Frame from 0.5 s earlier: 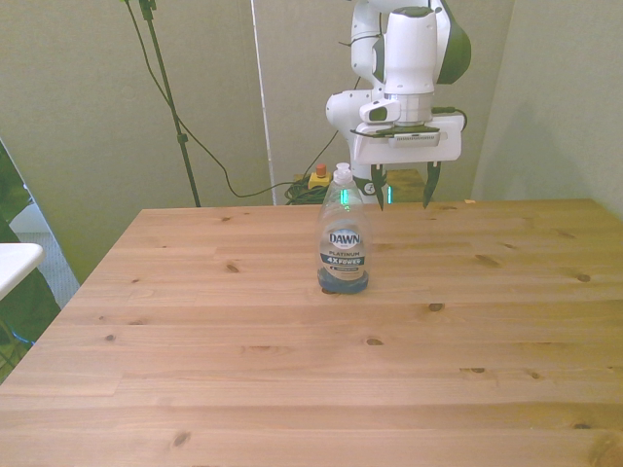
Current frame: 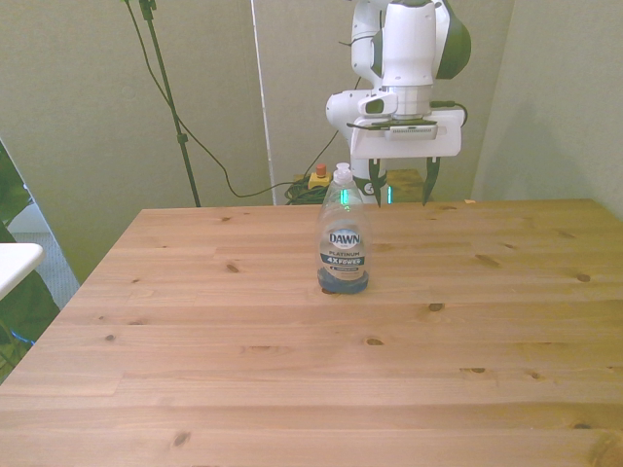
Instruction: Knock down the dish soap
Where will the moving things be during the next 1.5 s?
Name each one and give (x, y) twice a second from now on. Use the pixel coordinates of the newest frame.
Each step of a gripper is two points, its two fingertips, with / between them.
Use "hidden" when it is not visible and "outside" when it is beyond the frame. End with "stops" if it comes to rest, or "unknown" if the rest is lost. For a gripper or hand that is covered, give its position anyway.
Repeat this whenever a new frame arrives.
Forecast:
robot gripper: (380, 206)/(423, 205) (361, 204)/(393, 206) (351, 215)/(369, 217) (340, 225)/(344, 226)

